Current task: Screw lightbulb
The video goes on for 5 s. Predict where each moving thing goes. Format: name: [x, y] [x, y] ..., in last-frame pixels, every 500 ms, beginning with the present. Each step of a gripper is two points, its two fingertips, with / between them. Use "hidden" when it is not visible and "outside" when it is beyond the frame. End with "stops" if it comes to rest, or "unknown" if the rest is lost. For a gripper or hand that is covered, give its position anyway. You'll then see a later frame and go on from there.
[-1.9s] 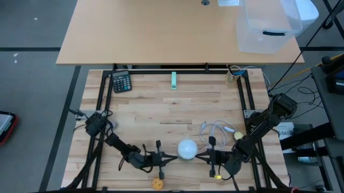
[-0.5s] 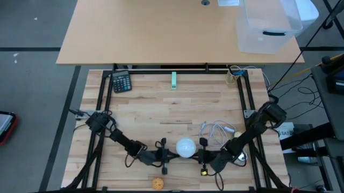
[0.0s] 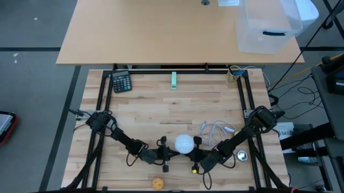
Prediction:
white light bulb: [184, 144] [183, 135] [181, 125] stops
white lamp socket base: hidden [182, 142] [181, 134] stops
robot's left gripper: [180, 153]/[180, 153] [179, 152]/[179, 152] [179, 152]/[179, 152] [180, 152]/[180, 152] [182, 154]/[182, 154] [177, 139]/[178, 142] [174, 127]/[177, 137] [173, 122]/[177, 133] [177, 122]/[180, 132] [180, 120]/[182, 131] [181, 120]/[183, 131]
robot's right gripper: [182, 153]/[182, 153] [180, 143]/[180, 143] [178, 134]/[178, 134] [177, 141]/[177, 140] [184, 149]/[185, 144] [189, 145]/[191, 134] [189, 137]/[191, 125] [188, 135]/[190, 122] [188, 135]/[190, 122] [188, 137]/[191, 124] [189, 138]/[191, 125]

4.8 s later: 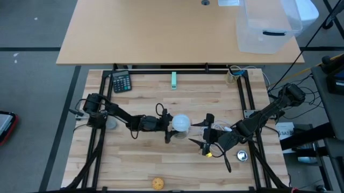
robot's right gripper: [189, 138]/[191, 125] [189, 138]/[191, 125] [190, 145]/[190, 132] [189, 153]/[191, 141] [184, 140]/[188, 135] [181, 135]/[187, 128] [178, 129]/[186, 122] [177, 127]/[182, 121] [177, 129]/[181, 124] [178, 135]/[181, 130] [178, 138]/[184, 129]

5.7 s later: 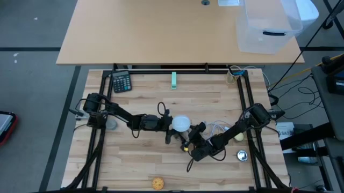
robot's left gripper: [183, 124]/[183, 130] [183, 124]/[183, 130] [183, 124]/[183, 130] [182, 122]/[183, 128] [181, 121]/[184, 126] [179, 119]/[183, 124] [181, 120]/[185, 125] [179, 121]/[186, 130] [179, 127]/[184, 138] [178, 129]/[182, 139] [172, 132]/[173, 141]

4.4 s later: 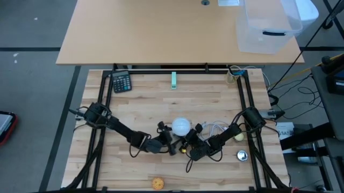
robot's left gripper: [178, 128]/[183, 138] [174, 132]/[175, 141] [170, 132]/[169, 140] [179, 123]/[178, 131] [184, 126]/[182, 133] [184, 126]/[183, 131] [183, 125]/[184, 130] [181, 123]/[183, 128] [183, 122]/[185, 126] stops

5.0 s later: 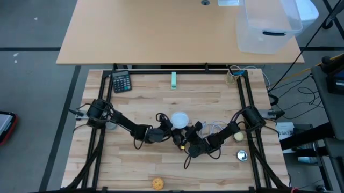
white light bulb: [180, 121] [181, 122] [181, 123] [182, 125] stops
robot's left gripper: [181, 120]/[184, 124] [182, 121]/[185, 125] [183, 123]/[186, 128] [184, 124]/[187, 133] [183, 124]/[187, 134] [181, 124]/[184, 133] [176, 127]/[177, 137] [180, 124]/[179, 134] [186, 125]/[184, 134] [187, 126]/[186, 133] [187, 127]/[187, 132]

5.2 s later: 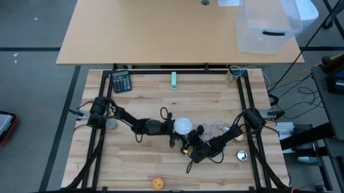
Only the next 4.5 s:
robot's left gripper: [186, 126]/[187, 132] [183, 125]/[185, 130] [183, 125]/[186, 130] [183, 124]/[187, 133] [181, 128]/[182, 138] [183, 127]/[181, 137] [183, 127]/[181, 136] [184, 125]/[181, 135] stops

